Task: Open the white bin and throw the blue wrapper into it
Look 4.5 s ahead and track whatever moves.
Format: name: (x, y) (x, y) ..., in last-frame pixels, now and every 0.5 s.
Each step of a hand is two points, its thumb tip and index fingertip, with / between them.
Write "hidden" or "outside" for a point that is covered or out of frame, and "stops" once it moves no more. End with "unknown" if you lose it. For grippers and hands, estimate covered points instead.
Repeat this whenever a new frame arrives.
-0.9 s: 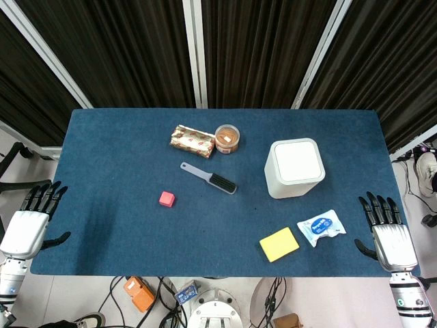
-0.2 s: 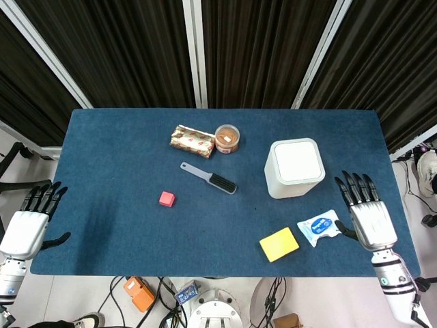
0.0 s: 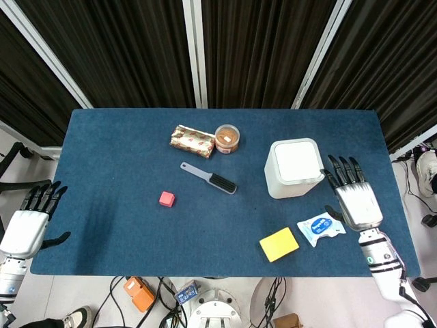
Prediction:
blue and white wrapper: (321, 227) (321, 227) (321, 227) (321, 227) (322, 228) (328, 227) (335, 202) (312, 164) (297, 176) (295, 176)
right robot hand: (326, 206)/(322, 170) (310, 202)/(305, 172) (317, 203)/(311, 159) (336, 239)/(325, 202) (326, 238)/(318, 215) (328, 234)/(323, 217) (334, 210)/(333, 195) (314, 171)/(315, 151) (315, 193)/(313, 151) (358, 241)/(363, 198)

